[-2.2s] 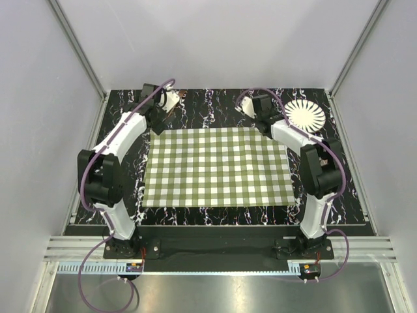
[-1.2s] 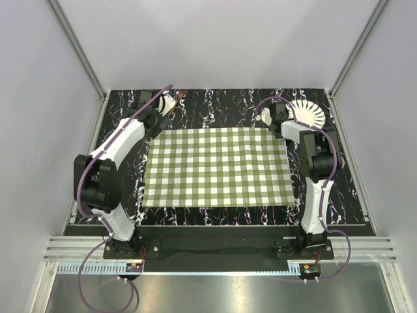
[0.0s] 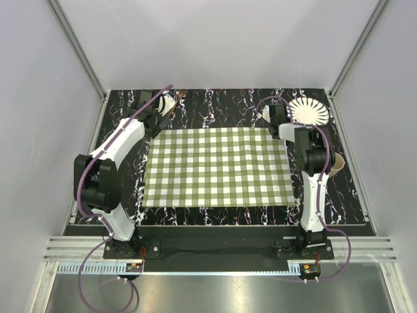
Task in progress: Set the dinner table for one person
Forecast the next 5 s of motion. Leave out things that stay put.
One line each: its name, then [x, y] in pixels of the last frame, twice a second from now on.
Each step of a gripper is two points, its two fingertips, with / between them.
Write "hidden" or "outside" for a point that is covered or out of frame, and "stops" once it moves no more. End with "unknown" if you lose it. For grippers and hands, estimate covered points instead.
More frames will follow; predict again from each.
striped white plate: [308, 113] [308, 107] [299, 103] [284, 104] [265, 114] [241, 128] [218, 146] [208, 159] [213, 164] [214, 166] [214, 167]
robot's left gripper: [133, 115]/[149, 130] [134, 116]/[150, 131] [135, 117]/[151, 132] [135, 116]/[151, 131] [135, 117]/[151, 132] [135, 115]/[151, 130] [134, 111]/[151, 126] [134, 108]/[151, 124] [133, 107]/[150, 122] stops
robot's right gripper: [296, 125]/[296, 125] [298, 118]/[298, 118] [294, 121]/[294, 121] [278, 117]/[278, 117] [260, 129]/[260, 129] [241, 143]/[241, 143] [219, 161]/[219, 161] [210, 176]/[210, 176] [216, 181]/[216, 181] [218, 185]/[218, 185] [217, 190]/[217, 190]

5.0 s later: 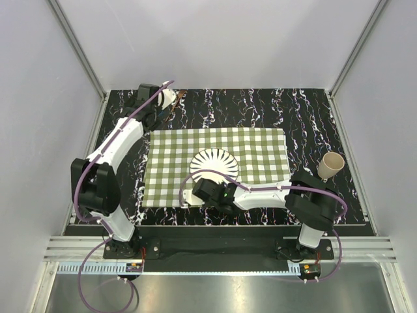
robot's left gripper: [132, 104]/[149, 120] [132, 99]/[149, 115] [132, 100]/[149, 117] [133, 104]/[150, 120] [140, 120]/[156, 136] [140, 130]/[157, 141] [155, 144]/[155, 144] [162, 145]/[162, 145] [163, 150]/[163, 150] [163, 153]/[163, 153] [162, 155]/[162, 155]
robot's right gripper: [217, 190]/[217, 190] [216, 189]/[216, 189] [216, 187]/[216, 187] [217, 190]/[217, 175] [202, 148]/[211, 128] [271, 119]/[271, 119] [266, 140]/[266, 140] [268, 145]/[268, 145] [273, 148]/[273, 148] [271, 149]/[271, 149] [270, 144]/[270, 144]

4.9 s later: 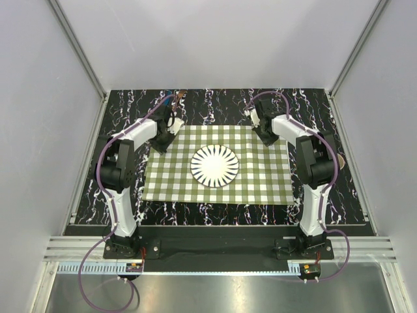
robot's left gripper: [162, 154]/[162, 154] [162, 157]/[162, 157] [163, 159]/[163, 159] [166, 162]/[166, 162] [168, 164]/[168, 164] [170, 166]/[170, 166] [171, 167]/[171, 167] [167, 160]/[172, 166] [160, 150]/[174, 165] [157, 144]/[171, 159] [157, 142]/[172, 157]
robot's right gripper: [270, 144]/[270, 144] [269, 143]/[269, 143] [269, 141]/[269, 141] [269, 139]/[269, 139] [269, 137]/[269, 137] [269, 136]/[269, 136] [269, 134]/[269, 134] [268, 139]/[275, 134] [286, 149]/[292, 144] [303, 149]/[315, 143] [325, 150]/[332, 148]

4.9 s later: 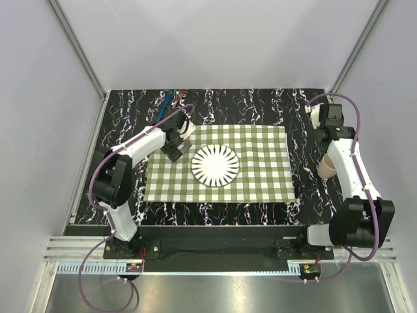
beige cup: [331, 165] [331, 165] [331, 165] [333, 164] [335, 153] [331, 141] [312, 133] [289, 132] [280, 133] stops
robot's right gripper: [326, 148]/[332, 146] [319, 157]/[326, 154] [320, 161]/[326, 159] [323, 163]/[323, 163] [326, 153]/[326, 153] [323, 138]/[323, 138] [302, 131]/[302, 131] [280, 134]/[280, 134] [273, 132]/[273, 132] stops

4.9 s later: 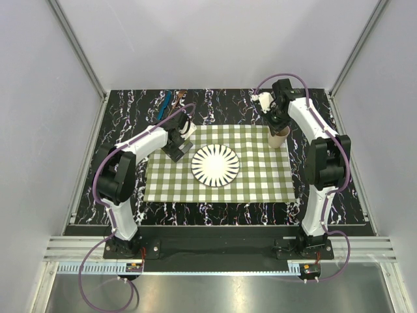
robot's left gripper: [158, 144]/[173, 158] [158, 144]/[173, 158] [158, 144]/[173, 158] [159, 143]/[173, 157] [157, 142]/[172, 156] [136, 110]/[157, 117] [156, 116]/[172, 123] [162, 112]/[177, 118] [166, 111]/[180, 117] [176, 99]/[189, 108] [166, 103]/[180, 113]
robot's right gripper: [273, 135]/[273, 135] [271, 138]/[274, 135] [270, 139]/[277, 133] [268, 140]/[281, 129] [271, 118]/[286, 102] [282, 101]/[301, 87] [292, 73]/[314, 59] [289, 79]/[311, 64] [285, 82]/[305, 67] [280, 85]/[299, 70] [280, 82]/[300, 66]

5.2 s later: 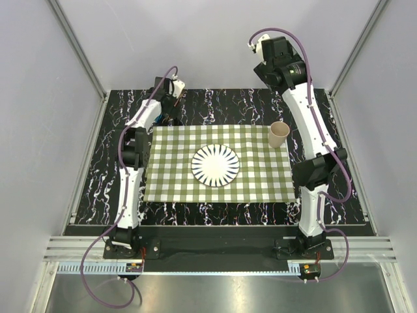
copper fork: [175, 106] [175, 106] [175, 106] [175, 106] [176, 106] [179, 107] [179, 107] [177, 108] [174, 111] [171, 113] [170, 120]
robot's left gripper: [160, 105]/[175, 114] [160, 105]/[176, 114] [165, 112]/[179, 120] [169, 116]/[177, 120] [171, 118]/[172, 118] [169, 117]/[169, 117] [169, 117]/[169, 117] [168, 118]/[168, 118] [169, 116]/[169, 116] [166, 118]/[166, 118] [164, 128]/[164, 128]
robot's right gripper: [280, 81]/[299, 66] [278, 81]/[296, 65] [277, 80]/[295, 65] [277, 79]/[296, 64] [274, 79]/[293, 63] [273, 78]/[291, 62] [272, 78]/[290, 63] [271, 79]/[289, 63] stops

